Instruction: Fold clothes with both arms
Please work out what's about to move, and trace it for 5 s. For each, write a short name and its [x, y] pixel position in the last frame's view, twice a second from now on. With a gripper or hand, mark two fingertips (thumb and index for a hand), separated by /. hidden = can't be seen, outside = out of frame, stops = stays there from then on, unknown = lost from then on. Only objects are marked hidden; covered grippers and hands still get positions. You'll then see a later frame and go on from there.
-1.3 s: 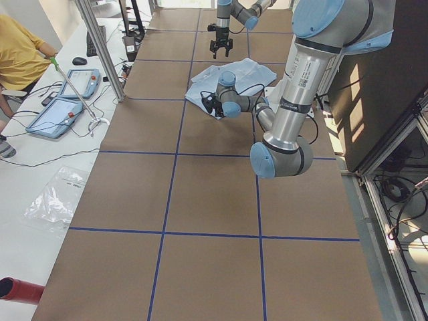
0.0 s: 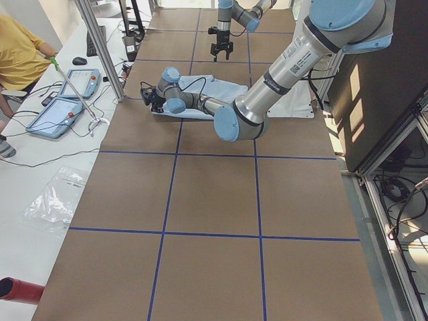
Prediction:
hand on the left: [15, 114]/[16, 118] [15, 114]/[16, 118] [15, 114]/[16, 118] [15, 114]/[16, 118] [15, 114]/[16, 118] [15, 114]/[16, 118] [15, 114]/[16, 118] [15, 114]/[16, 118] [22, 104]/[24, 107] [31, 90]/[36, 93] [36, 82]/[40, 85]
robot's left gripper: [152, 110]/[151, 109] [160, 109]/[156, 99] [163, 111]/[159, 100] [163, 111]/[159, 100] [163, 111]/[159, 100] [163, 111]/[159, 100] [170, 109]/[166, 99] [208, 110]/[203, 100] [236, 116]/[229, 107] [242, 118]/[236, 110] [246, 119]/[240, 112]
robot's right gripper: [215, 65]/[226, 63] [224, 79]/[233, 77] [234, 88]/[244, 85] [234, 90]/[243, 87] [235, 90]/[241, 88] [237, 89]/[239, 88] [239, 86]/[239, 86] stops

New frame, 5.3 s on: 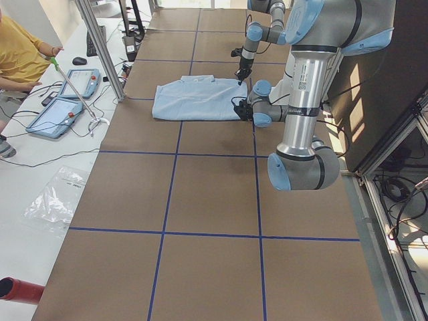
light blue shirt: [199, 99] [202, 98] [205, 97] [203, 97] [198, 97] [194, 97] [190, 96] stops
green-handled reacher stick: [76, 93] [76, 93] [76, 93] [76, 93] [71, 87] [57, 69] [43, 51] [33, 36] [30, 29] [26, 28] [22, 27]
hand on the left: [35, 82]/[39, 85] [30, 76]/[31, 77] [26, 71]/[22, 70] [31, 69]/[30, 68] [43, 69]/[46, 70] [45, 65]/[48, 67] [47, 61]/[51, 64] [46, 57]/[51, 61] [40, 54]/[47, 60] [43, 56]/[50, 60] [45, 58]/[52, 61]
hand on the right: [56, 52]/[63, 49] [54, 56]/[59, 53] [52, 60]/[56, 58] [51, 62]/[54, 60] [50, 61]/[54, 60] [49, 59]/[53, 59] [48, 57]/[52, 58] [44, 49]/[49, 49] [33, 31]/[40, 25] [28, 32]/[29, 27] [23, 33]/[19, 29]
robot's left gripper: [247, 120]/[242, 114] [245, 115]/[245, 115] [248, 100]/[247, 100] [243, 81]/[243, 81] [209, 84]/[209, 84] [185, 91]/[185, 91] [172, 100]/[172, 100] [161, 111]/[157, 103] [161, 116]/[156, 102] [163, 132]/[164, 117] [157, 173]/[167, 157]
robot's right gripper: [240, 85]/[240, 85] [240, 85]/[240, 85] [243, 78]/[243, 78] [239, 68]/[239, 68] [215, 66]/[215, 66] [193, 69]/[193, 69] [180, 77]/[181, 77] [168, 81]/[170, 80] [161, 70]/[169, 66] [166, 54]/[173, 49] [179, 37]/[183, 32]

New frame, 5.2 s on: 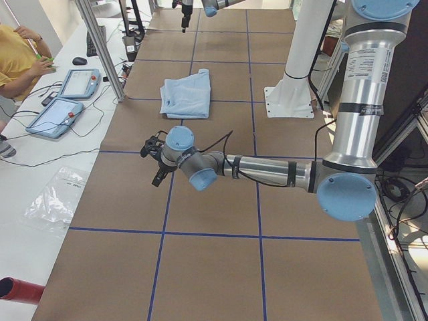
robot's left gripper: [157, 185]/[169, 168] [162, 203]/[175, 185] [165, 212]/[177, 193] [170, 218]/[181, 197] [173, 223]/[182, 201] [174, 224]/[183, 202] [172, 221]/[182, 200] [173, 221]/[183, 200] [170, 217]/[181, 196] [169, 211]/[180, 191] [170, 209]/[181, 188]
robot's right gripper: [185, 32]/[188, 27] [197, 21]/[198, 15] [201, 18]/[201, 13] [203, 18]/[202, 14] [203, 18]/[202, 13] stops

